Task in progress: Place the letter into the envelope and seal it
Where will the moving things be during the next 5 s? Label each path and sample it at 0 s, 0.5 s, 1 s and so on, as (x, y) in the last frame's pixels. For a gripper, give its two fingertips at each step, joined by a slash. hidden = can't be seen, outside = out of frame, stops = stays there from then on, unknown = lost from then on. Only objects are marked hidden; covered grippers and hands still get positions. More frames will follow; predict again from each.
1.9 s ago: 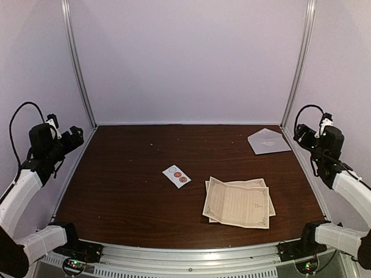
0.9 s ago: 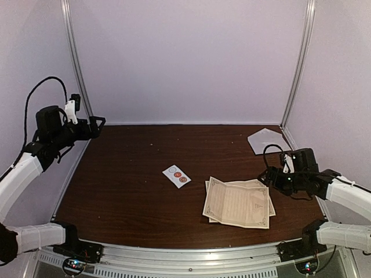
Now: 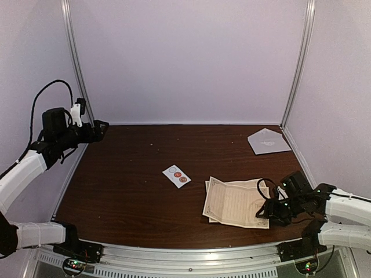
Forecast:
cream letter sheet: (237, 204) (235, 203) (239, 201) (235, 171) (206, 155) (176, 154) (178, 162) (176, 173) (172, 177) (173, 175) (176, 161)
robot's left gripper: (91, 126)/(108, 125) (93, 127)/(109, 126) (91, 127)/(108, 125) (90, 126)/(107, 125) (129, 112)/(142, 117) (147, 120)/(153, 133) (157, 132)/(160, 145) (173, 137)/(172, 151) (172, 149)/(169, 155) (168, 152)/(168, 155) (166, 150)/(166, 150)
robot's right gripper: (256, 216)/(267, 221) (258, 218)/(261, 220) (261, 211)/(261, 211) (246, 168)/(246, 168) (200, 136)/(200, 136) (189, 156)/(189, 156) (195, 163)/(195, 163) (193, 172)/(193, 172) (193, 173)/(193, 173) (203, 160)/(203, 160) (210, 153)/(212, 150)

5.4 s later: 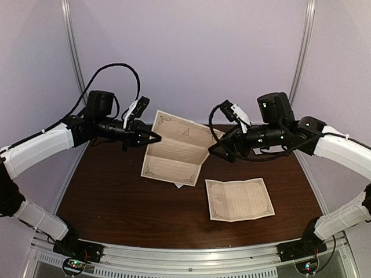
cream letter sheet: (180, 149) (179, 145) (179, 144) (182, 135) (181, 137) (180, 145) (181, 155) (183, 164) (184, 168) (185, 170) (184, 172)
robot's left gripper: (160, 139)/(160, 139) (156, 131)/(156, 131) (157, 130)/(157, 130) (159, 129)/(157, 136) (159, 131)/(159, 131) (160, 135)/(160, 135) (165, 145)/(165, 145) (165, 149)/(165, 149) (167, 152)/(167, 152) (162, 135)/(156, 150) (164, 133)/(158, 149)
robot's right gripper: (209, 150)/(223, 137) (202, 135)/(207, 130) (199, 134)/(199, 133) (204, 127)/(204, 127) (207, 125)/(210, 123) (235, 103)/(240, 98) (195, 137)/(205, 126) (190, 156)/(195, 149) (190, 151)/(190, 150) (191, 151)/(191, 151) (190, 154)/(190, 154)

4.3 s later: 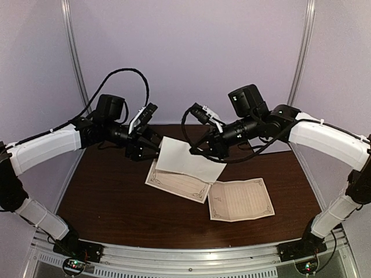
cream letter sheet: (185, 170) (185, 171) (184, 173) (184, 173) (180, 177) (179, 175) (180, 175) (181, 178) (181, 172) (181, 155) (180, 139)
robot's left gripper: (169, 144)/(164, 155) (160, 128)/(153, 144) (169, 143)/(166, 149) (167, 147)/(167, 147) (167, 148)/(167, 148) (165, 147)/(165, 147) (165, 147)/(165, 147) (169, 153)/(169, 153) (167, 139)/(168, 150) (134, 118)/(149, 122) (149, 132)/(161, 137)
robot's right gripper: (191, 152)/(191, 152) (190, 153)/(190, 153) (189, 157)/(189, 157) (196, 162)/(197, 158) (207, 168)/(207, 168) (212, 170)/(213, 169) (206, 172)/(212, 164) (191, 170)/(193, 167) (194, 158)/(194, 158) (208, 132)/(208, 132) (206, 119)/(206, 119)

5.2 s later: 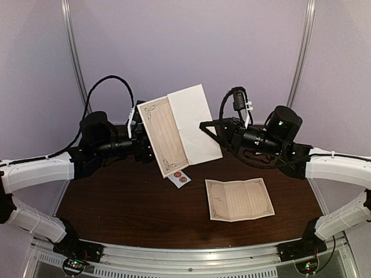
cream letter sheet: (180, 130) (184, 129) (185, 129) (184, 129) (184, 132) (183, 138) (184, 141) (184, 140) (181, 134) (176, 118) (174, 113)
robot's left gripper: (167, 133)/(172, 143) (177, 131)/(177, 140) (176, 135)/(176, 135) (175, 136)/(175, 136) (175, 136)/(175, 138) (169, 129)/(169, 132) (163, 124)/(163, 129) (158, 119)/(158, 125) (167, 130)/(167, 130) (158, 115)/(158, 115) (156, 112)/(156, 112)
robot's right gripper: (200, 125)/(200, 125) (191, 131)/(191, 131) (191, 131)/(191, 131) (193, 132)/(194, 125) (191, 133)/(191, 133) (190, 139)/(190, 139) (190, 141)/(190, 141) (190, 141)/(190, 141) (187, 139)/(189, 135) (187, 149)/(189, 143) (184, 148)/(184, 145)

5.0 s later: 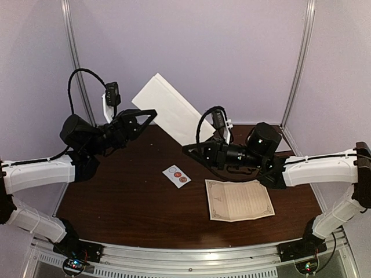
cream letter sheet: (173, 112) (173, 111) (177, 127) (181, 140) (179, 135) (156, 121) (140, 119) (139, 121) stops
lavender envelope: (268, 142) (268, 142) hidden hidden hidden (268, 142) (268, 142) (268, 142) (267, 143) (250, 151) (223, 165)
robot's left gripper: (155, 112)/(155, 112) (155, 110)/(155, 110) (161, 113)/(161, 113) (169, 135)/(169, 135) (172, 139)/(171, 139) (146, 123)/(146, 123) (132, 122)/(132, 122) (132, 124)/(132, 124) stops
robot's right gripper: (183, 149)/(183, 145) (182, 146)/(182, 146) (201, 140)/(206, 132) (186, 147)/(187, 145) (187, 140)/(187, 140) (209, 125)/(226, 125) (245, 133)/(263, 138) (246, 134)/(262, 139) (243, 144)/(257, 148) (230, 153)/(243, 157) (200, 180)/(212, 179)

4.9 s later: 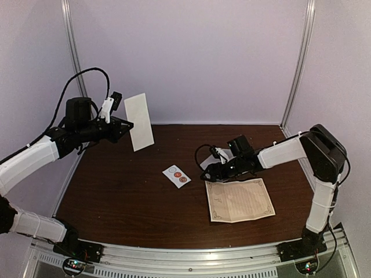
cream letter sheet: (139, 122) (139, 122) (139, 122) (138, 122) (143, 126) (153, 131) (169, 145) (182, 154) (187, 151) (189, 147) (185, 153)
lavender envelope: (223, 165) (222, 168) (222, 169) (215, 169) (204, 175) (190, 184) (184, 188) stops
robot's left gripper: (132, 125)/(132, 125) (132, 125)/(132, 125) (132, 125)/(132, 125) (131, 125)/(131, 125) (133, 126)/(133, 126) (142, 133)/(142, 133) (157, 145)/(157, 145) (172, 154)/(172, 154) (176, 156)/(176, 156) (164, 140)/(171, 147) (158, 114)/(166, 125)
robot's right gripper: (202, 178)/(214, 177) (214, 161)/(231, 163) (224, 165)/(242, 168) (218, 163)/(235, 163) (202, 175)/(216, 169) (192, 189)/(203, 180) (193, 150)/(205, 142) (203, 141)/(207, 131) (191, 147)/(192, 144) (193, 139)/(193, 139) (188, 153)/(188, 153)

